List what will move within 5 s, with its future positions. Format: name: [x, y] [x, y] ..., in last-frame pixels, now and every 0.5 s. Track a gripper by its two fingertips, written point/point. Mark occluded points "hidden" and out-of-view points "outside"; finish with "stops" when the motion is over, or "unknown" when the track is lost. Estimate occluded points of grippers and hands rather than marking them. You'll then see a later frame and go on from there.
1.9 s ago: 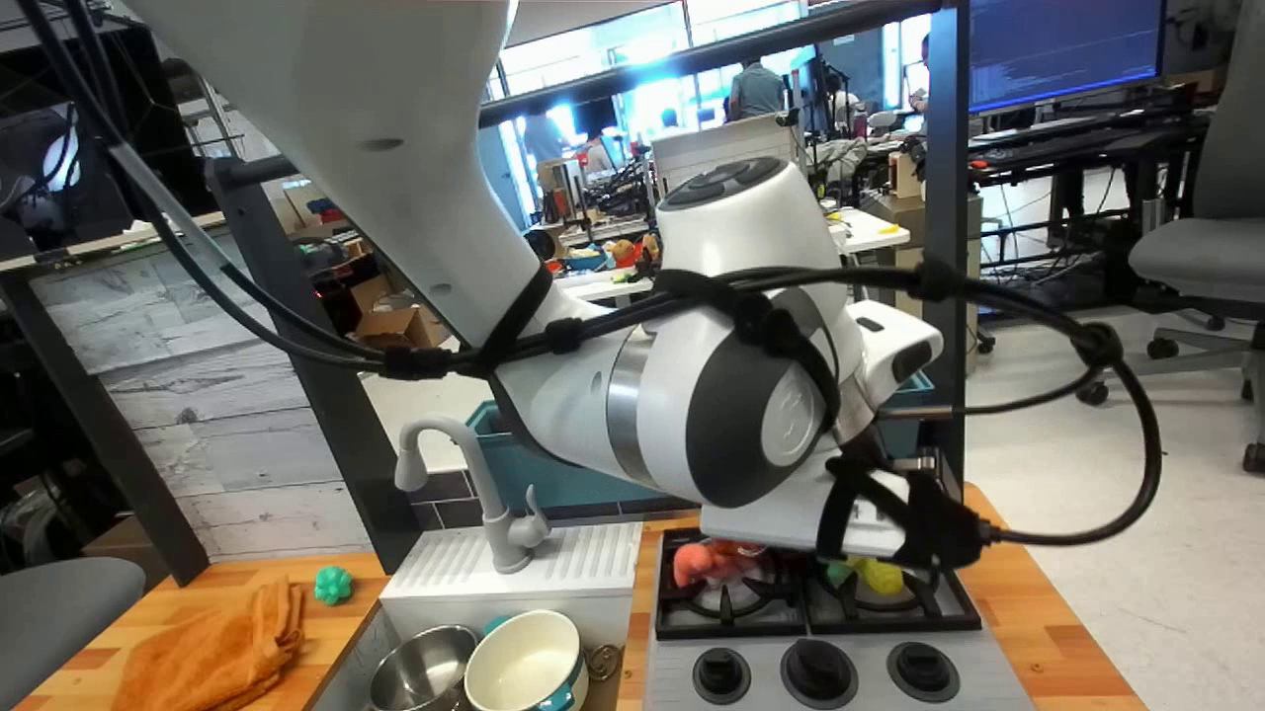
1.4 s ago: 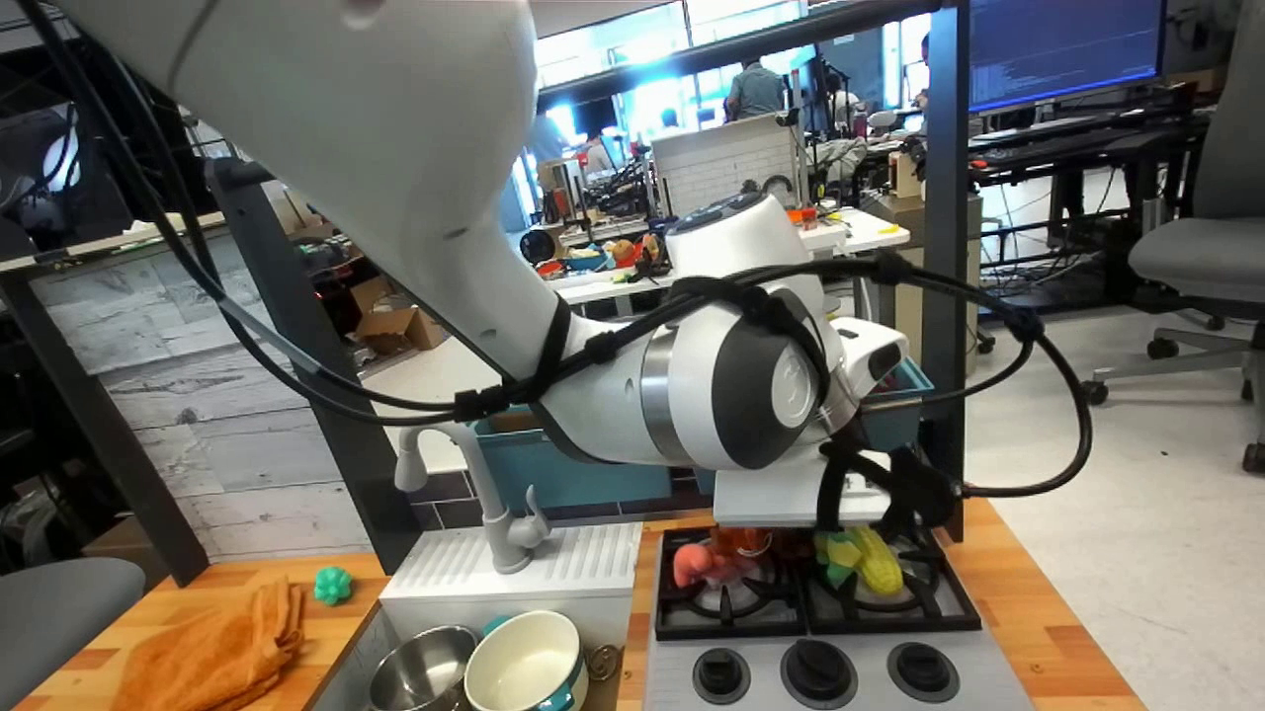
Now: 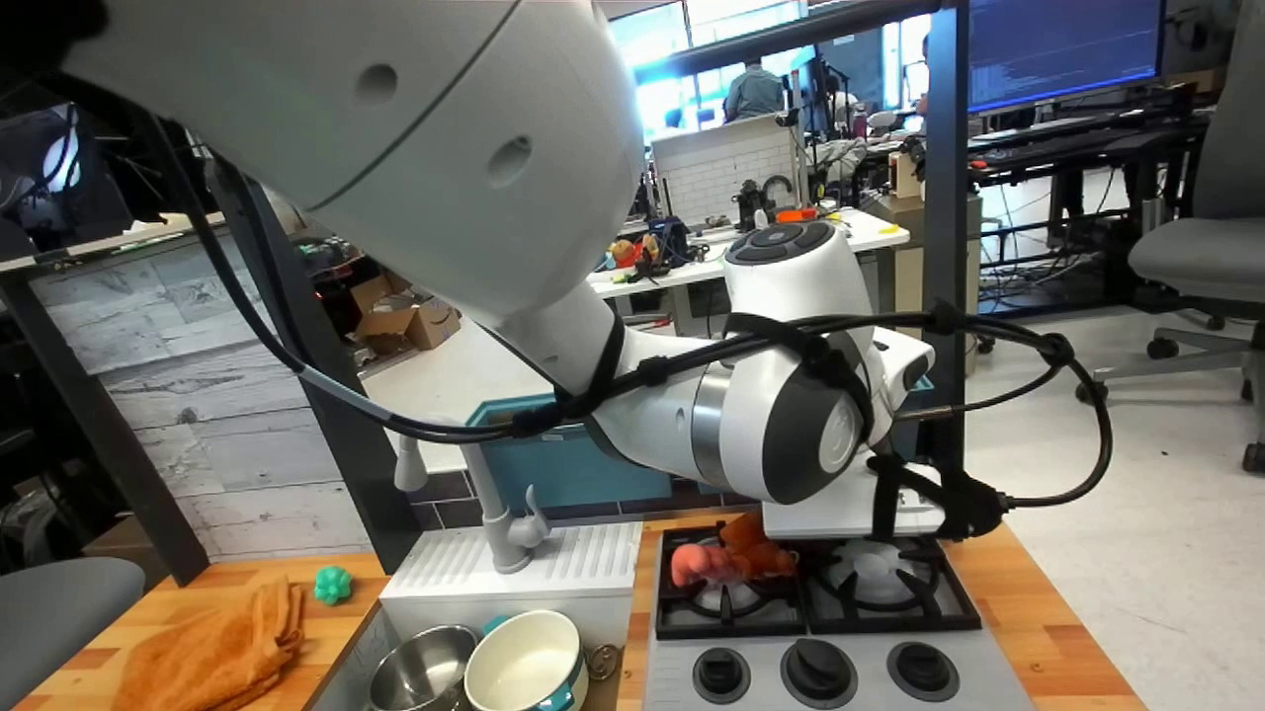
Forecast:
yellow toy corn: hidden hidden hidden hidden [477, 593] [485, 635] [518, 648] [548, 666] stops
gripper: [884, 532]/[864, 534] [827, 511]/[827, 511] [695, 490]/[695, 490] [529, 567]/[529, 567] [481, 626]/[481, 626] [494, 675]/[494, 675] [543, 671]/[506, 673] [561, 663]/[490, 669] [550, 602]/[466, 611] [485, 578]/[390, 581] [449, 610]/[352, 620]

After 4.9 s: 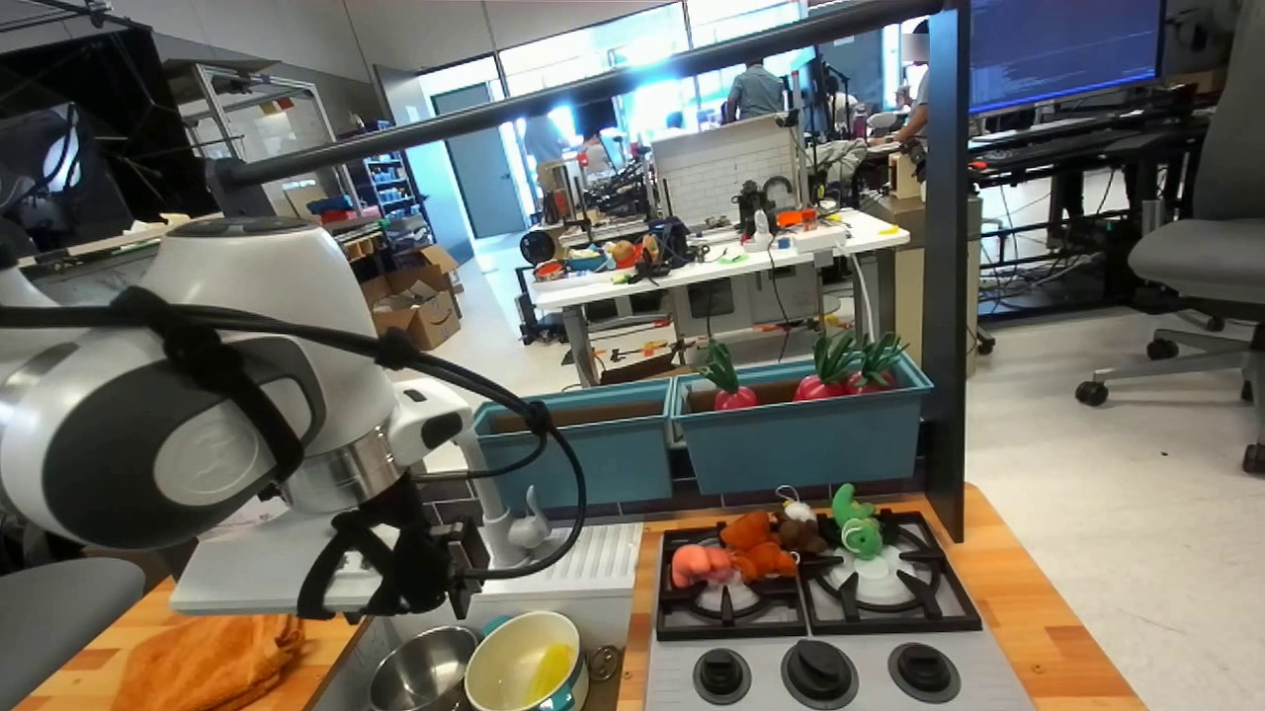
green toy grapes: hidden [332, 585] [332, 585] [333, 584] [335, 583] [338, 583] [358, 573] [359, 575] [346, 587] [335, 585] [334, 581]
gripper: [461, 610]/[364, 616] [330, 556]/[228, 588] [253, 559]/[150, 603] [270, 560]/[170, 603] [292, 554]/[208, 592] [327, 568]/[254, 597] [352, 556]/[286, 584] [363, 556]/[299, 584] [371, 587]/[321, 607] [350, 604]/[336, 610] [355, 593]/[313, 608]

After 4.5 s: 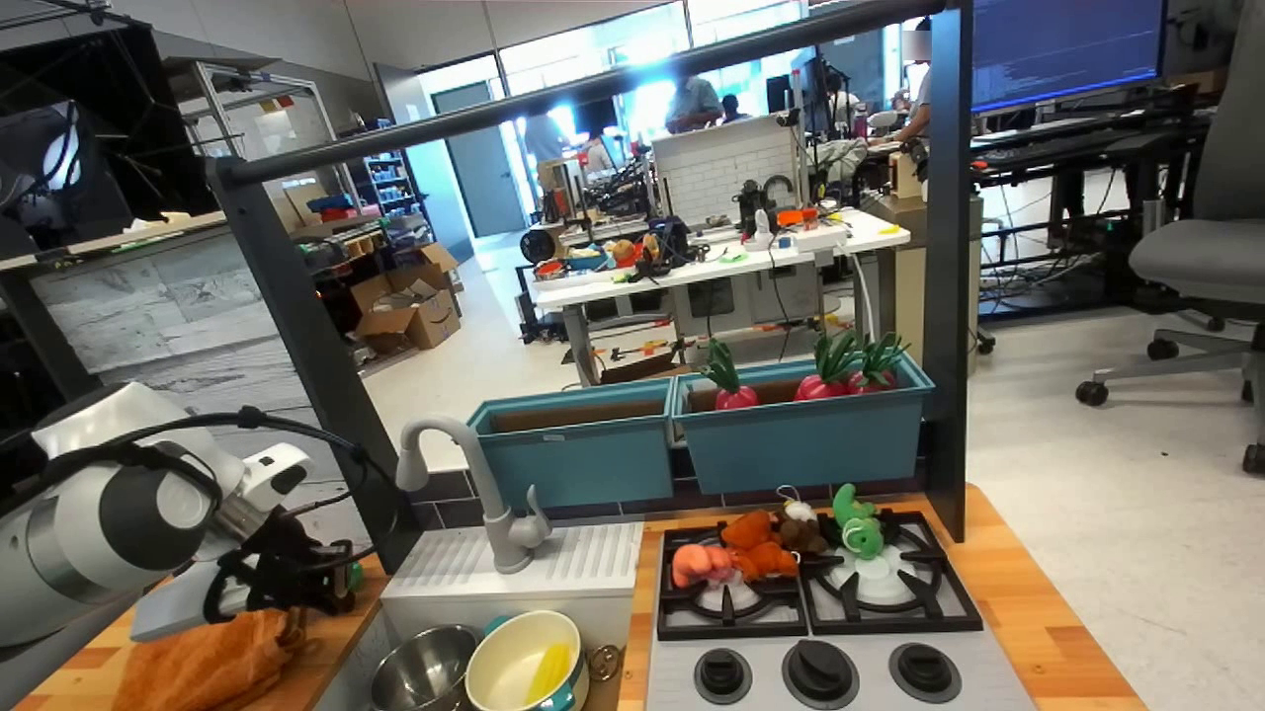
green toy grapes: [334, 585] [334, 581] [334, 578] [334, 575] [334, 575] [334, 575] [335, 575] [326, 573] [310, 571] [303, 572] [336, 588]
gripper: [350, 604]/[337, 609] [352, 592]/[307, 607] [332, 539]/[266, 561] [373, 533]/[309, 571] [348, 564]/[278, 598] [345, 572]/[275, 602] [354, 562]/[288, 586] [361, 570]/[305, 586] [352, 575]/[316, 584] [309, 574]/[269, 582] [318, 600]/[274, 592]

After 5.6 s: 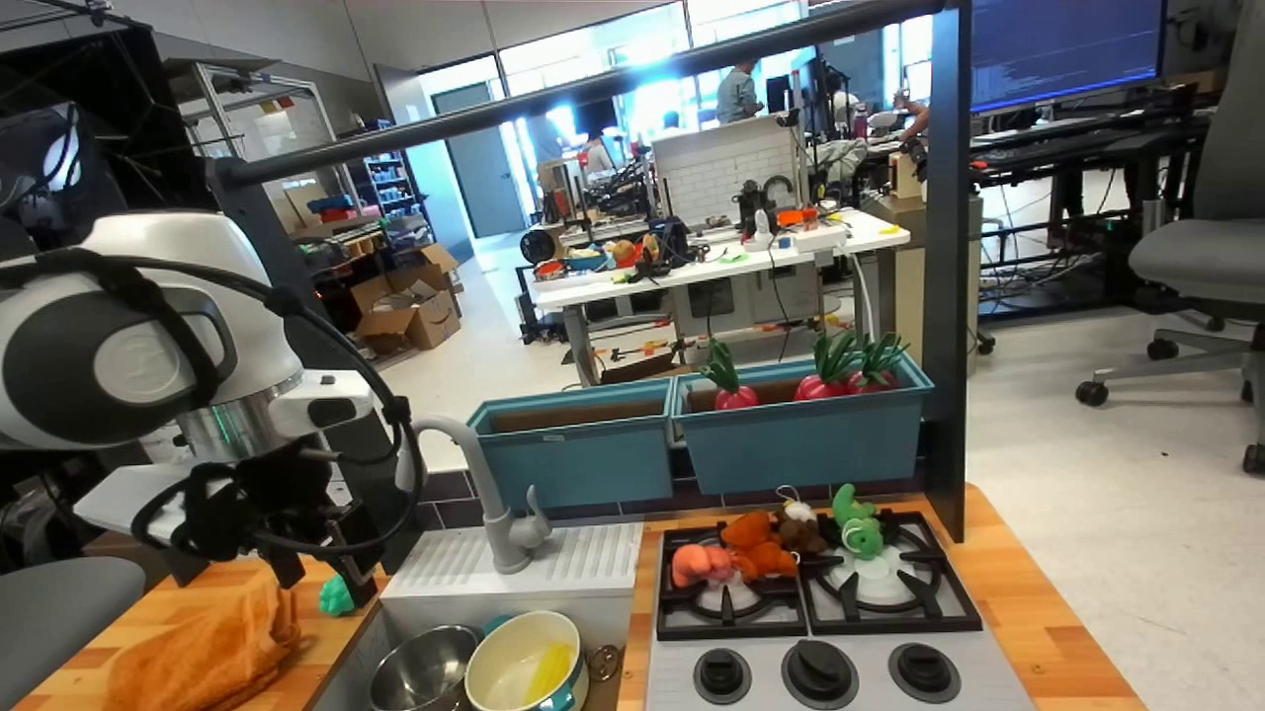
green toy grapes: [340, 592] [340, 593] [340, 595] [346, 597] [380, 607] [414, 616] [446, 626] [469, 643] [492, 660] [511, 672] [516, 668]
gripper: [366, 599]/[299, 584] [361, 576]/[299, 577] [376, 601]/[317, 603] [377, 605]/[341, 606] [373, 588]/[347, 590] [378, 578]/[376, 578] [489, 660]/[487, 659] [507, 622]/[505, 621] [515, 636]/[489, 618] [524, 623]/[469, 596] [439, 567]/[357, 578]

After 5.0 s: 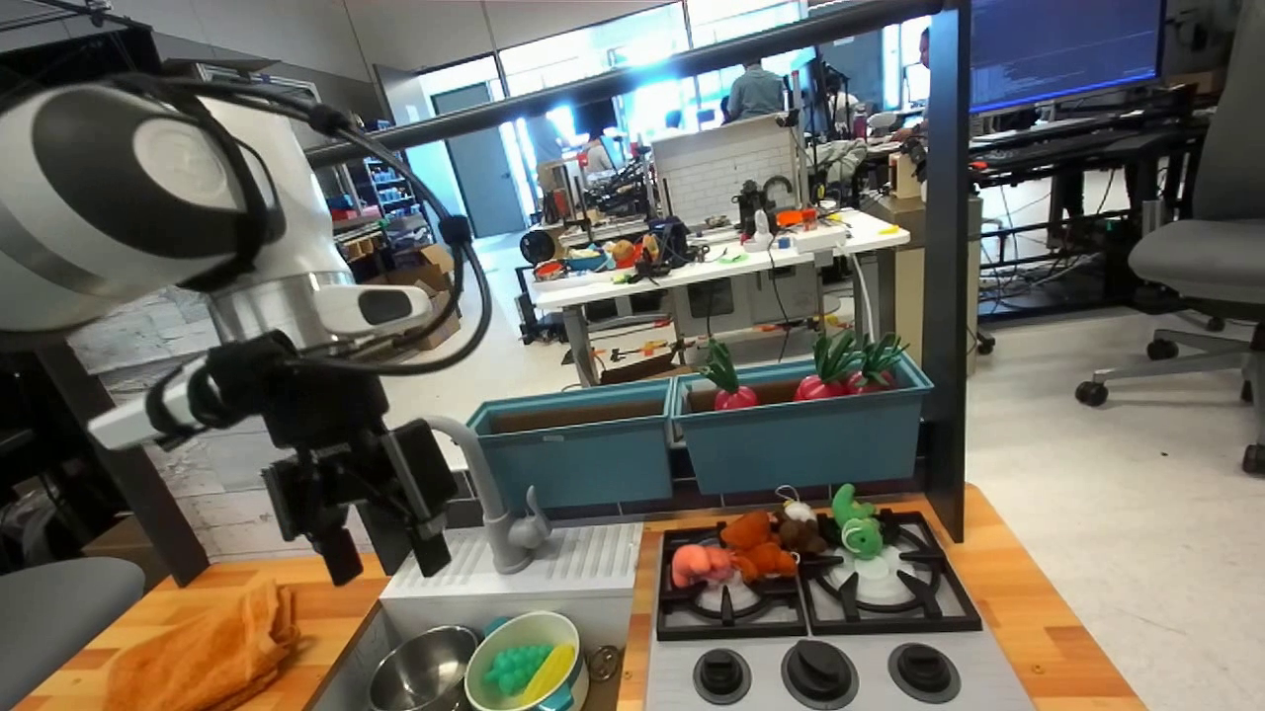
orange cloth: [206, 652] [206, 652] [206, 652] [206, 652] [206, 652] [206, 652] [216, 652] [239, 641] [180, 647] [187, 648] [261, 638]
gripper: [439, 567]/[357, 578] [395, 562]/[313, 574] [290, 562]/[225, 581] [289, 593]/[233, 614] [259, 597]/[198, 620] [222, 644]/[159, 669] [231, 675]/[171, 695] [272, 680]/[228, 681] [205, 681]/[159, 688] [179, 691]/[134, 701] [275, 672]/[244, 672]

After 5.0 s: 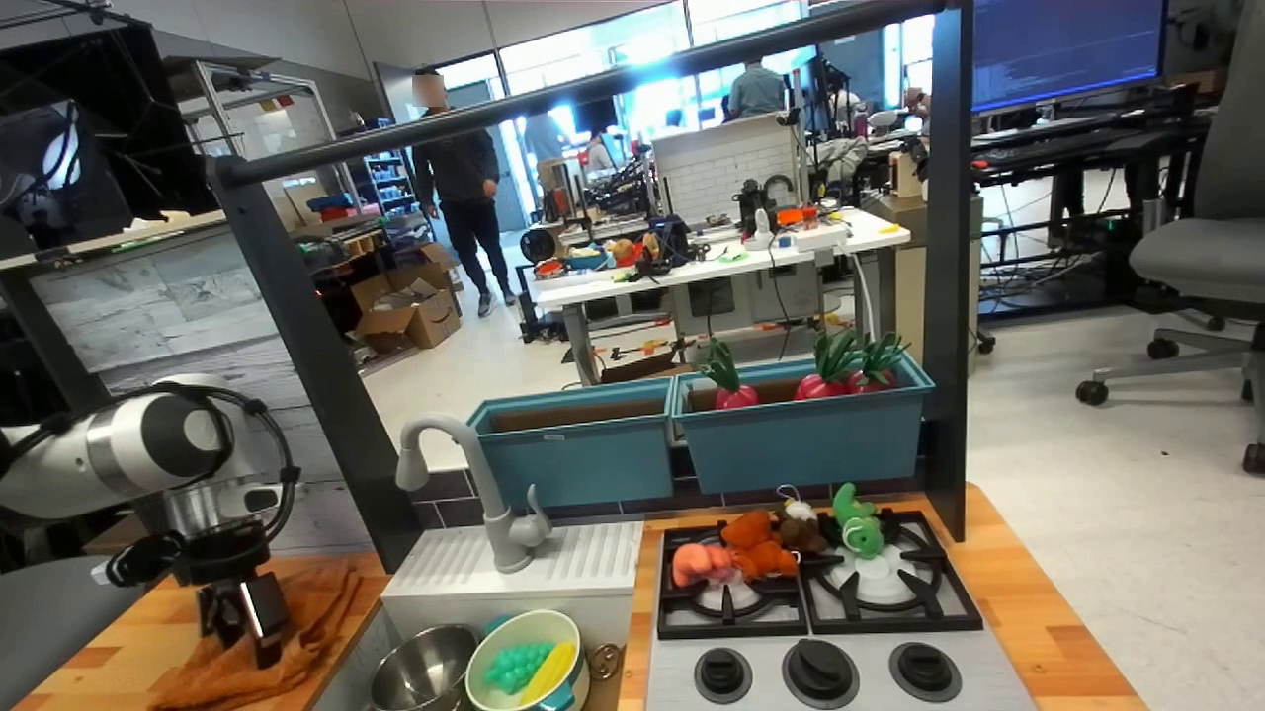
orange cloth: [261, 638] [228, 649] [191, 657] [212, 657] [235, 657] [242, 661] [248, 665] [201, 674] [146, 683] [191, 683] [229, 683]
gripper: [275, 672]/[244, 672] [244, 679]/[208, 686] [191, 695]/[150, 709] [254, 686]/[221, 694] [208, 696]/outside outside [242, 701]/outside [225, 706]/outside outside outside outside

